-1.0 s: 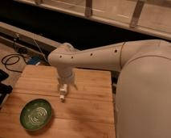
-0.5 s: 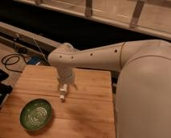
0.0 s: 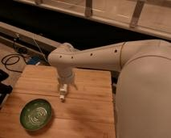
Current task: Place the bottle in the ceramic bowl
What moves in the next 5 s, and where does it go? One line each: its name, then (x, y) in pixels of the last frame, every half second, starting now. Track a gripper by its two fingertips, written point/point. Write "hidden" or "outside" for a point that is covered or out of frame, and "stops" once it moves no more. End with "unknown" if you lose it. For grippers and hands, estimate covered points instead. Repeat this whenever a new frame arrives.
robot's right gripper: (60, 90)/(77, 88) (60, 90)/(77, 88) (60, 90)/(77, 89) (60, 88)/(77, 86) (58, 79)/(73, 77) (57, 78)/(71, 76) (60, 81)/(75, 79) (53, 81)/(68, 79) (51, 81)/(66, 78) (54, 84)/(68, 82) (56, 87)/(70, 85)

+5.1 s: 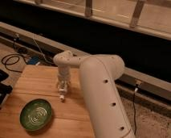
small white labeled bottle: (63, 87) (62, 87) (60, 85) (57, 87) (53, 90) (50, 93) (45, 99) (41, 105) (39, 107) (38, 108) (36, 110)
robot's right gripper: (56, 87)/(70, 85) (57, 89)/(66, 88) (58, 86)/(59, 86) (55, 84)/(56, 84) (50, 90)/(52, 90) (51, 90)/(52, 90) (49, 91)/(50, 91) (39, 102)/(40, 101) (37, 108)/(42, 105) (31, 111)/(47, 102) (29, 111)/(49, 101)

